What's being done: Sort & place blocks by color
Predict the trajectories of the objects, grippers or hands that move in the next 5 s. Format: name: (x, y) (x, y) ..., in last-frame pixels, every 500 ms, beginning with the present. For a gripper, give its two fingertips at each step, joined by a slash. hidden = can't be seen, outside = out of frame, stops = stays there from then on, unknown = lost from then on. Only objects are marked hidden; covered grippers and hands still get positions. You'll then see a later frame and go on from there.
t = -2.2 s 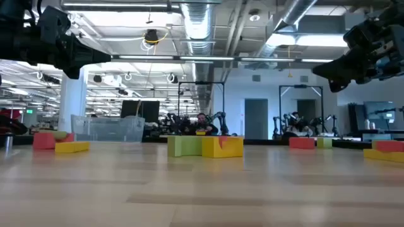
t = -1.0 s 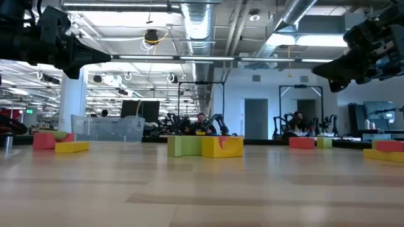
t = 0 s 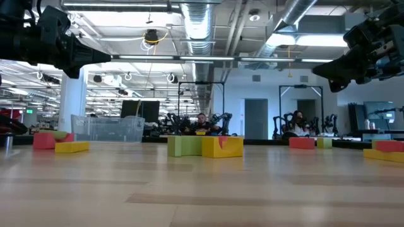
red rectangular block: (302, 143) (302, 143) (302, 143) (302, 143) (302, 143) (302, 143) (302, 143) (302, 143) (301, 143) (298, 143) (291, 132)
robot's left gripper: (111, 60)/(111, 60) (111, 57)/(111, 57) (111, 60)/(111, 60) (111, 49)/(111, 46) (114, 18)/(115, 11) (121, 32)/(127, 28) (122, 37)/(129, 32) (122, 38)/(129, 32) (121, 38)/(129, 32) stops
robot's right gripper: (315, 75)/(314, 76) (315, 75)/(314, 76) (315, 71)/(314, 72) (307, 43)/(306, 45) (285, 27)/(285, 30) (277, 59)/(284, 68) (292, 123)/(308, 123) (297, 139)/(312, 137) (297, 141)/(311, 138) (295, 146)/(309, 144) (297, 140)/(303, 139)

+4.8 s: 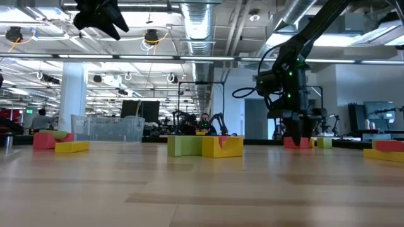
red rectangular block: (296, 143) (283, 115) (194, 66) (169, 76) (144, 86) (128, 111) (122, 135) stops
robot's left gripper: (120, 40)/(127, 33) (107, 46)/(115, 42) (107, 40)/(114, 37) (109, 35)/(115, 29) (105, 31)/(112, 24) (106, 33)/(113, 26) (106, 33)/(113, 26) (106, 33)/(113, 26) (109, 39)/(117, 34) (118, 65)/(120, 58) (130, 102)/(127, 98)
robot's right gripper: (300, 145)/(307, 144) (282, 115)/(289, 117) (189, 64)/(193, 72) (137, 83)/(142, 89) (134, 93)/(140, 98) (128, 103)/(134, 107) (128, 101)/(137, 106) (151, 81)/(159, 88) (214, 70)/(220, 78) (255, 25)/(256, 36) (288, 39)/(292, 54)

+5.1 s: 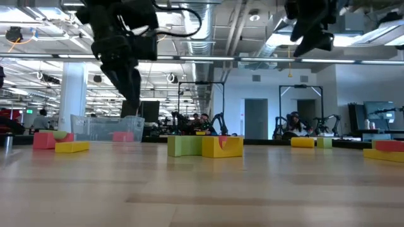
green arch block: (186, 146) (186, 146) (186, 146) (186, 146) (181, 131) (163, 73) hidden hidden hidden hidden hidden
yellow arch block: (222, 147) (222, 147) (222, 147) (222, 147) (226, 148) (243, 150) stops
robot's left gripper: (136, 109)/(132, 105) (167, 126)/(160, 121) (185, 119)/(191, 112) (183, 147)/(191, 146) (186, 150)/(188, 150) (135, 66)/(135, 66) outside outside outside outside (170, 1)/outside
robot's right gripper: (292, 42)/(296, 57) (309, 38)/(308, 56) (316, 38)/(309, 55) (320, 39)/(312, 55) (321, 40)/(313, 56) (298, 27)/(298, 47) outside/(272, 13) (244, 1)/(250, 35) (251, 23)/(256, 56) (294, 33)/(292, 60) (342, 57)/(340, 72)

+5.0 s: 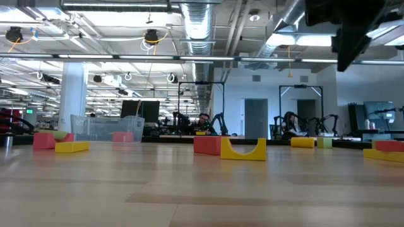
yellow arch block: (243, 150) (243, 150) (243, 150) (243, 150) (246, 146) (283, 111) (381, 30) hidden hidden hidden hidden
robot's left gripper: (170, 1)/outside (154, 39)/(157, 27) (149, 29)/(151, 14) (148, 40)/(149, 27) (148, 40)/(149, 27) (147, 41)/(149, 28) (147, 42)/(149, 29) (147, 46)/(150, 34) (150, 41)/(155, 27) (147, 46)/(153, 33) (147, 46)/(153, 32)
robot's right gripper: (342, 57)/(340, 72) (269, 60)/(266, 78) (259, 113)/(253, 122) (258, 135)/(255, 137) (259, 163)/(258, 160) (276, 113)/(274, 116) outside outside outside outside (313, 70)/(325, 76)

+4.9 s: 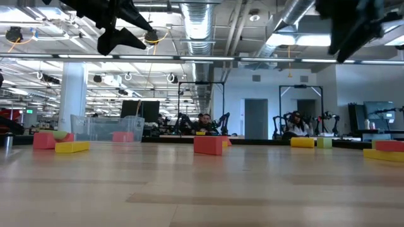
robot's left gripper: (146, 47)/(152, 32) (148, 45)/(155, 29) (140, 55)/(147, 41) (140, 56)/(147, 43) (140, 56)/(147, 44) (140, 58)/(147, 46) (140, 59)/(147, 46) (140, 60)/(146, 48) (137, 63)/(143, 51) stops
robot's right gripper: (330, 57)/(340, 65) (314, 109)/(327, 109) (315, 135)/(328, 132) (315, 136)/(328, 134) (304, 126)/(315, 125) (299, 138)/(307, 136) (304, 139)/(307, 138) (299, 135)/(300, 134) (280, 108)/(290, 108) (281, 124)/(300, 124) (281, 131)/(302, 131)

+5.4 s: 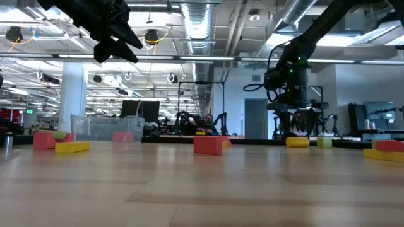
red rectangular block: (208, 146) (208, 146) (208, 146) (208, 146) (208, 146) (208, 146) (201, 121) (179, 55) (172, 42) stops
robot's left gripper: (137, 61)/(141, 49) (137, 61)/(141, 49) (137, 61)/(141, 49) (137, 62)/(140, 50) (134, 63)/(135, 52) (129, 62)/(126, 49) (135, 58)/(132, 44) (157, 50)/(153, 30) (167, 49)/(162, 29) (169, 50)/(168, 41) (169, 46)/(169, 44)
robot's right gripper: (287, 135)/(309, 134) (287, 135)/(310, 135) (287, 130)/(308, 129) (237, 97)/(252, 105) (201, 107)/(222, 121) (198, 146)/(223, 149) (209, 131)/(212, 131) (187, 47)/(189, 50) (180, 43)/(180, 46) (179, 45)/(180, 48) (179, 42)/(181, 51)

